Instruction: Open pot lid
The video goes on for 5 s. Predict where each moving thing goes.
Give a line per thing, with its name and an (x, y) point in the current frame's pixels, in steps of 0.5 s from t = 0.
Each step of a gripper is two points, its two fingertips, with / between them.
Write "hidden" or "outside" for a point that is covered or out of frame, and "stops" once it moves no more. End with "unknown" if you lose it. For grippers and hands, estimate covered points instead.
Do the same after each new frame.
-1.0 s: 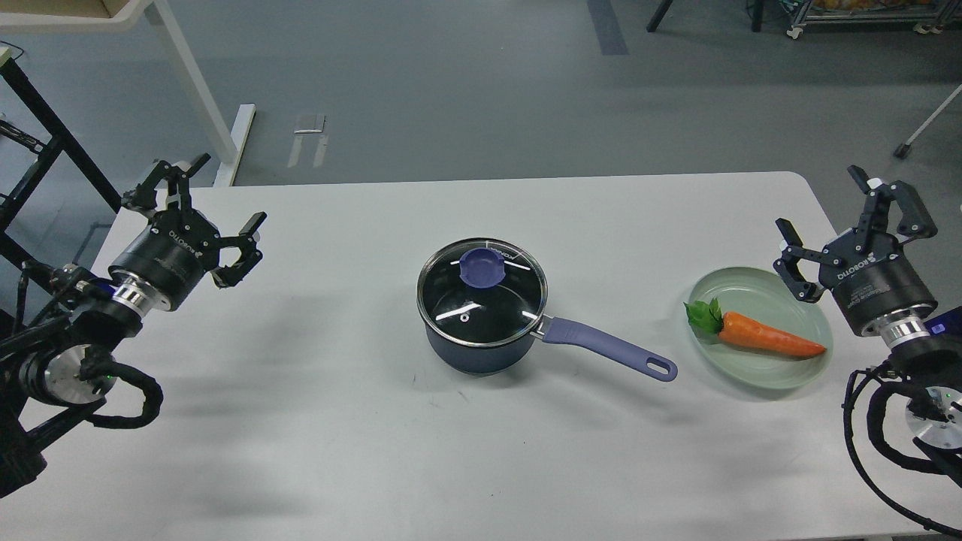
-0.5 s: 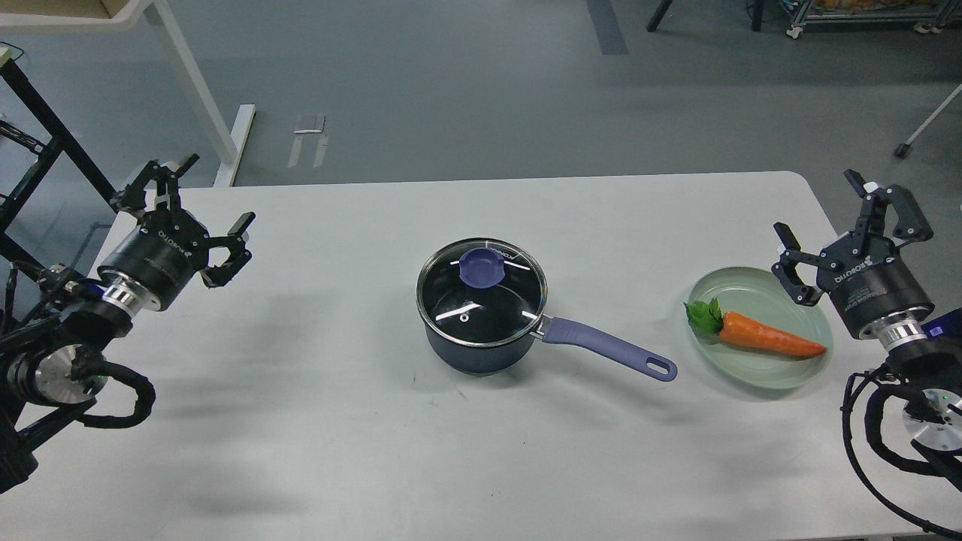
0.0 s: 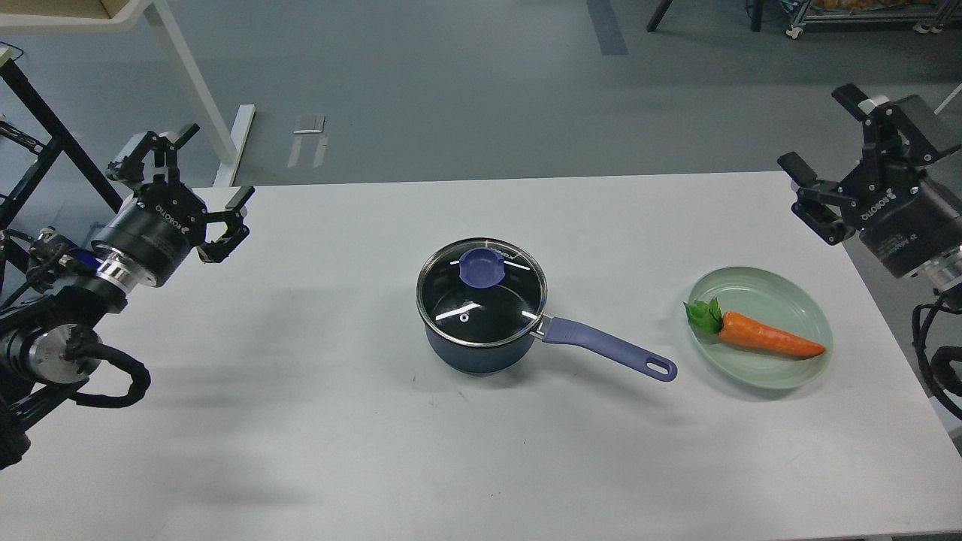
glass pot lid with blue knob: (481, 292) (481, 292) (481, 292) (481, 292) (481, 293) (481, 293) (481, 293) (481, 293) (473, 286) (312, 268) (256, 350)
robot's left gripper: (194, 130)/(246, 186) (188, 121)/(240, 179) (185, 117)/(238, 176) (185, 106)/(238, 166) (363, 126)/(352, 163) (525, 258)/(496, 204) (531, 287)/(505, 232) (514, 294)/(493, 256) (502, 265)/(494, 250) (339, 244)/(328, 230) (278, 335)/(265, 319)
robot's right gripper: (850, 99)/(791, 162) (641, 188)/(668, 187) (619, 364)/(644, 315) (602, 376)/(615, 352) stops

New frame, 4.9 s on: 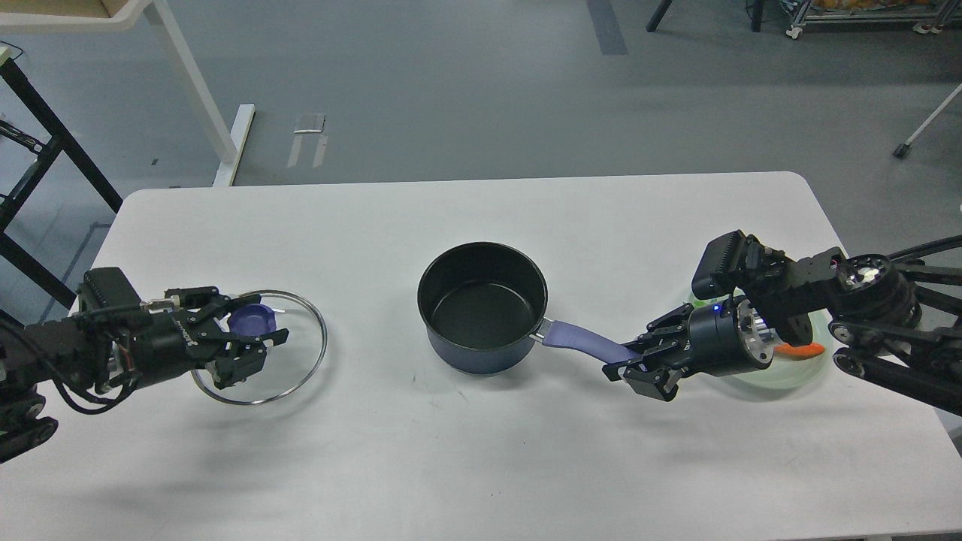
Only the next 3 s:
glass pot lid with blue knob: (258, 347) (241, 367) stops
robot's left gripper: (284, 325)/(272, 310) (264, 356)/(242, 330) (262, 367)/(227, 327) (265, 258)/(226, 263) (178, 109)/(218, 167) (186, 108)/(230, 165) (201, 124)/(244, 180)
robot's right gripper: (608, 373)/(617, 358) (608, 373)/(617, 358) (608, 373)/(616, 358) (609, 373)/(618, 357) (608, 374)/(618, 356) (614, 355)/(642, 311) (675, 97)/(676, 145)

